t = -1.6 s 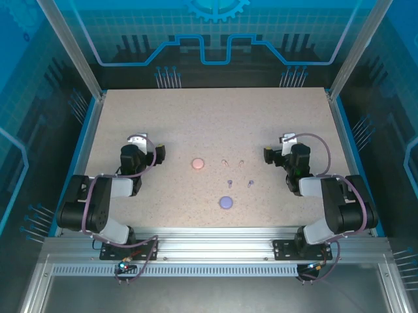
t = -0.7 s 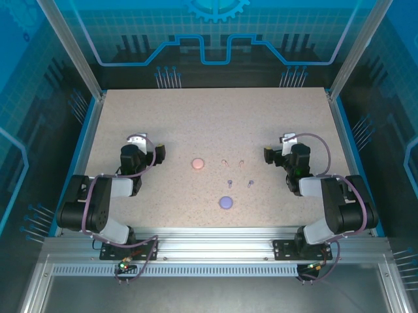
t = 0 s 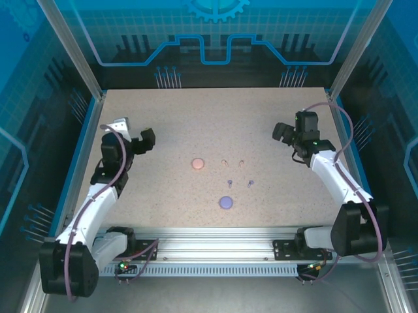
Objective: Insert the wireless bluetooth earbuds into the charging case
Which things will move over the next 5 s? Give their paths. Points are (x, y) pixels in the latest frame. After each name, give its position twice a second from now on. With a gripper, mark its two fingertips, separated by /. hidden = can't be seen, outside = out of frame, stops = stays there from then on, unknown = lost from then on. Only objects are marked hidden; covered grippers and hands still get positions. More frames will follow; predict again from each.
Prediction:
purple charging case: (226, 203) (226, 203) (226, 203) (226, 203) (226, 203) (226, 203) (226, 203) (227, 203) (227, 203) (222, 202) (213, 160)
robot's left gripper: (125, 135)/(148, 130) (153, 150)/(174, 144) (161, 164)/(180, 156) (165, 161)/(184, 153) (168, 161)/(186, 154) (168, 161)/(187, 153) (169, 161)/(187, 154) (169, 161)/(187, 154) (168, 162)/(186, 154) (161, 163)/(180, 155) (173, 167)/(188, 160)
robot's right gripper: (280, 130)/(302, 137) (241, 167)/(263, 170) (224, 189)/(246, 192) (217, 196)/(238, 200) (216, 198)/(236, 203) (219, 200)/(236, 204) (222, 201)/(236, 205) (222, 202)/(236, 205) (222, 202)/(234, 205) (217, 200)/(228, 203) (207, 153)/(217, 159)

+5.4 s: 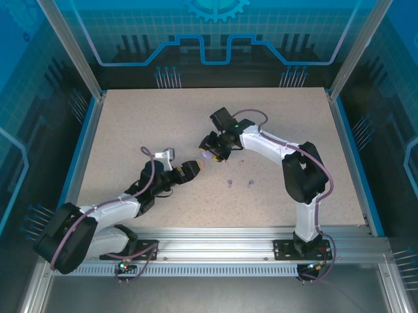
purple charging case: (208, 154) (202, 161) (201, 162) (199, 162) (199, 162) (200, 161) (200, 160) (202, 153) (204, 156) stops
robot's left gripper: (186, 168)/(199, 164) (190, 168)/(201, 163) (194, 163)/(201, 160) (196, 161)/(201, 158) (197, 159)/(200, 157) (198, 158)/(201, 157) (199, 161)/(202, 160) (201, 154)/(204, 153) (203, 157)/(205, 156) stops
robot's right gripper: (203, 150)/(211, 157) (198, 156)/(206, 163) (197, 155)/(205, 162) (195, 155)/(203, 163) (195, 155)/(203, 162) (196, 154)/(204, 161) (203, 141)/(214, 154) (236, 140)/(252, 147) (224, 158)/(236, 158) (211, 159)/(221, 158) (211, 156)/(221, 156)

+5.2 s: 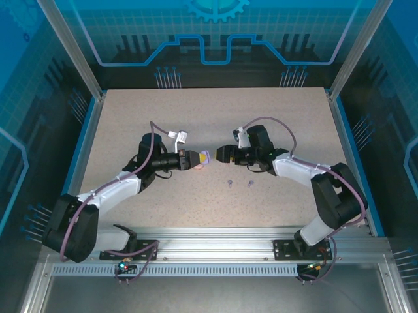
purple charging case: (203, 157) (203, 157) (203, 156) (203, 156) (203, 156) (203, 155) (209, 150) (220, 140) (223, 137) (219, 140) (214, 143)
robot's left gripper: (203, 158)/(205, 158) (203, 157)/(205, 157) (203, 156)/(204, 157) (203, 156)/(204, 156) (203, 155)/(205, 156) (203, 155)/(204, 155) (199, 157)/(208, 157) (192, 139)/(205, 140) (200, 134)/(211, 139) (203, 149)/(210, 152) (209, 151)/(213, 153)
robot's right gripper: (216, 155)/(226, 156) (217, 154)/(226, 154) (212, 159)/(219, 160) (209, 160)/(216, 160) (207, 156)/(212, 156) (208, 156)/(209, 156) (209, 154)/(209, 154) (229, 137)/(229, 137) (228, 140)/(228, 140) (221, 146)/(221, 146) (216, 145)/(216, 145)

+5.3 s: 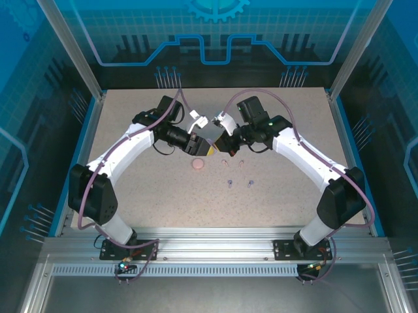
purple charging case: (211, 145) (211, 145) (210, 145) (210, 145) (208, 145) (204, 145) (201, 145) (193, 138) (184, 129) (176, 121) (176, 121)
robot's left gripper: (209, 151)/(213, 153) (210, 151)/(213, 153) (211, 151)/(213, 153) (211, 151)/(213, 153) (211, 151)/(212, 152) (210, 150)/(212, 151) (203, 150)/(205, 152) (187, 137)/(191, 140) (181, 125)/(186, 128) (179, 122)/(183, 125) (178, 121)/(183, 124)
robot's right gripper: (215, 145)/(215, 145) (214, 145)/(214, 145) (214, 145)/(214, 145) (214, 144)/(214, 144) (214, 144)/(214, 144) (213, 144)/(217, 139) (231, 139)/(244, 133) (234, 161)/(249, 162) (228, 177)/(243, 177) (224, 179)/(235, 179) (226, 180)/(235, 180)

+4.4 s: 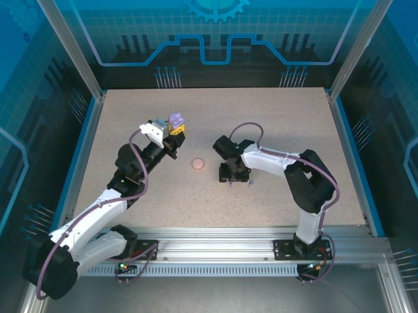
purple charging case: (176, 121) (176, 121) (176, 121) (176, 121) (177, 122) (182, 123) (187, 125) (194, 127) (198, 128) stops
purple earbud: (230, 183) (230, 183) (230, 183) (230, 184) (231, 185) hidden hidden hidden (201, 125) (200, 127) (199, 128)
robot's left gripper: (179, 122)/(184, 125) (178, 121)/(183, 124) (178, 121)/(183, 124) (178, 122)/(183, 125) (180, 122)/(184, 126) (183, 123)/(187, 127) (192, 127)/(196, 131) (199, 129)/(203, 133) (203, 129)/(207, 134) stops
robot's right gripper: (225, 179)/(238, 179) (226, 180)/(235, 180) (225, 181)/(233, 181) (226, 181)/(230, 181) (228, 182)/(231, 182) (226, 168)/(229, 168) (228, 118)/(232, 118) (213, 112)/(216, 110) (204, 123)/(206, 121) (201, 124)/(204, 122) (201, 126)/(203, 124)

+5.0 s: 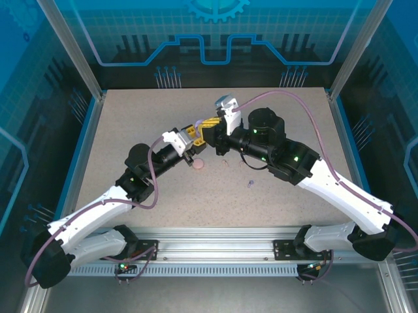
robot's right gripper: (201, 126)/(203, 124) (202, 127)/(204, 126) (206, 123)/(207, 122) (203, 122)/(205, 121) (203, 125)/(205, 124) (204, 128)/(206, 126) (197, 133)/(206, 126) (227, 122)/(243, 116) (248, 157)/(265, 162) (247, 174)/(260, 181) (247, 176)/(257, 182)

